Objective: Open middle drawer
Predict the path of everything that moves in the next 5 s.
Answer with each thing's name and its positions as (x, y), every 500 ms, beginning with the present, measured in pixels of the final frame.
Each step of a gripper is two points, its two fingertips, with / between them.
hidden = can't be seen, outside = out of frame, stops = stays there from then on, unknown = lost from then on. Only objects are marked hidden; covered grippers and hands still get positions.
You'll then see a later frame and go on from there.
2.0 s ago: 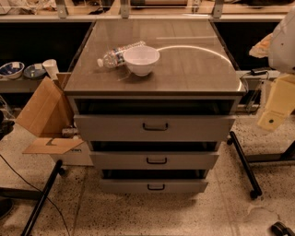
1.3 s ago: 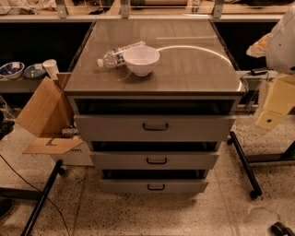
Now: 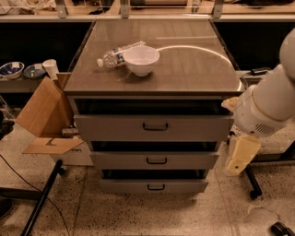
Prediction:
robot gripper: (222, 105)/(229, 173) (215, 123)/(214, 185) (209, 132)/(204, 191) (203, 136)/(197, 194) (194, 141)/(189, 195) (185, 148)/(178, 195) (178, 153)/(169, 195) (179, 151)/(166, 190) (180, 149)/(164, 187) (180, 146)/(163, 184) (179, 142)/(161, 179)

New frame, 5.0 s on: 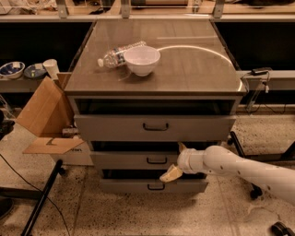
grey drawer with black handle: (154, 157) (154, 157) (154, 157) (154, 157) (154, 158) (154, 161) (154, 164) (154, 167) (154, 170) (154, 172) (154, 175)
robot gripper: (179, 142)/(161, 179) (178, 142)/(161, 177) (177, 142)/(163, 177) (178, 144)/(165, 179) (180, 147)/(167, 183) (183, 153)/(171, 191) (186, 160)/(176, 199) (187, 166)/(179, 206) (187, 172)/(182, 214) (187, 178)/(186, 221) (189, 185)/(191, 227)

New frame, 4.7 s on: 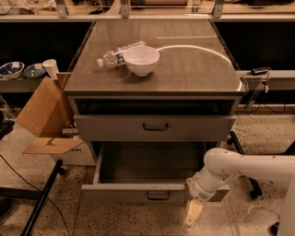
grey drawer with black handle: (154, 173) (154, 176) (154, 180) (154, 182) stops
robot gripper: (187, 180)/(187, 224) (190, 187)/(193, 229) (192, 195)/(199, 233) (195, 200)/(205, 234) (196, 202)/(207, 234) (199, 200)/(212, 234) (197, 185)/(210, 232) (195, 170)/(206, 228) (195, 170)/(206, 227) (193, 164)/(200, 219) (189, 159)/(194, 210)

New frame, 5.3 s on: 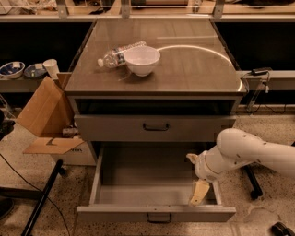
grey drawer with black handle: (154, 184) (154, 184) (154, 184) (154, 184) (154, 184) (155, 185) (155, 187) (155, 189) (155, 191) stops
robot gripper: (187, 155)/(191, 204) (179, 166)/(181, 191) (177, 177)/(178, 187) (175, 186)/(177, 189) (174, 191)/(175, 195) (174, 197)/(175, 200) (174, 202)/(176, 206) (174, 207)/(176, 211) (176, 210)/(178, 214) (178, 212)/(180, 215) (180, 208)/(183, 212)

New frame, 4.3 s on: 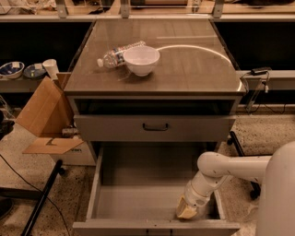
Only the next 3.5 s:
robot gripper: (177, 213)/(179, 217) (179, 209)/(182, 213) (182, 205)/(185, 210) (184, 201)/(186, 206) (183, 200)/(185, 205) (183, 200)/(185, 205) (183, 188)/(190, 218) (183, 177)/(195, 232)

